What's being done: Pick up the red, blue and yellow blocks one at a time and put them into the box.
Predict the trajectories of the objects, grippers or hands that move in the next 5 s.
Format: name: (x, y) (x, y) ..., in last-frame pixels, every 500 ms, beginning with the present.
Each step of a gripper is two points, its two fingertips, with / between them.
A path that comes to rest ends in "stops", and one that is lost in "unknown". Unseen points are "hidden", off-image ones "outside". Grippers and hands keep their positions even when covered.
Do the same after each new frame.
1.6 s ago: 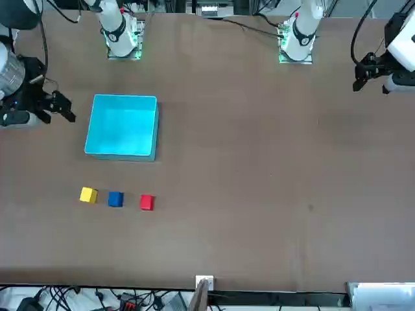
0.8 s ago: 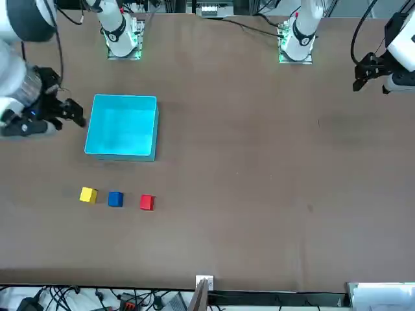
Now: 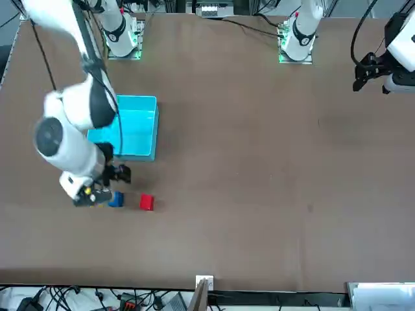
red block: (147, 203) (147, 203) (147, 203) (147, 203) (147, 203) (143, 193) (135, 173) (126, 154) (129, 125) (138, 126) (141, 122)
left gripper: (129, 181)/(110, 184) (144, 188)/(130, 195) (152, 192)/(140, 201) (153, 194)/(142, 202) (154, 197)/(144, 204) (151, 188)/(141, 194) (143, 168)/(132, 174) (136, 149)/(123, 154) (137, 120)/(125, 125) (145, 117)/(133, 125) (139, 116)/(123, 123)

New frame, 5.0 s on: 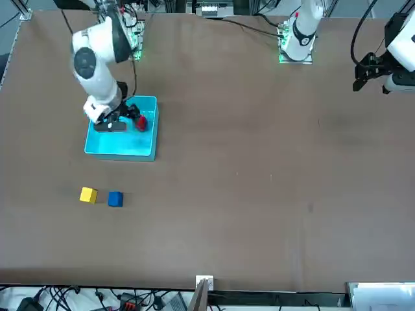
blue block: (115, 200) (115, 200) (115, 200) (115, 200) (115, 200) (115, 200) (115, 199) (114, 199) (113, 178) (112, 137) (118, 119)
left gripper: (139, 116)/(123, 123) (132, 144)/(117, 151) (125, 172)/(110, 179) (119, 193)/(105, 200) (120, 193)/(106, 201) (123, 195)/(109, 201) (123, 195)/(109, 201) (122, 195)/(108, 201) (121, 174)/(107, 179) (121, 133)/(106, 137) (127, 115)/(113, 119)

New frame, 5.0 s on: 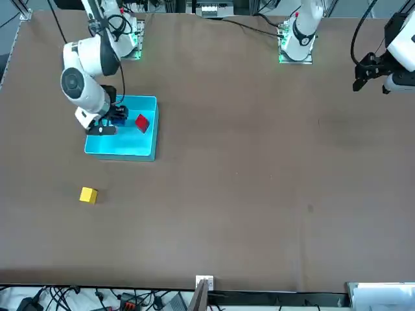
blue block: (118, 119) (123, 119) (128, 120) stops
yellow block: (88, 195) (88, 195) (88, 195) (88, 195) (88, 195) (88, 195) (88, 196) (87, 196) (79, 173) (95, 135) (105, 127)
left gripper: (127, 115)/(113, 119) (111, 137)/(94, 139) (95, 160)/(75, 160) (93, 179)/(74, 179) (96, 193)/(79, 194) (96, 194)/(80, 195) (96, 195)/(81, 196) (96, 196)/(80, 196) (88, 172)/(71, 172) (104, 133)/(88, 134) (103, 120)/(85, 121)

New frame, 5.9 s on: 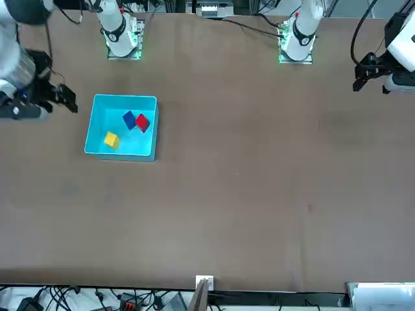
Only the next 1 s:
left gripper: (77, 111)/(51, 111) (64, 89)/(36, 89) (58, 75)/(29, 76)

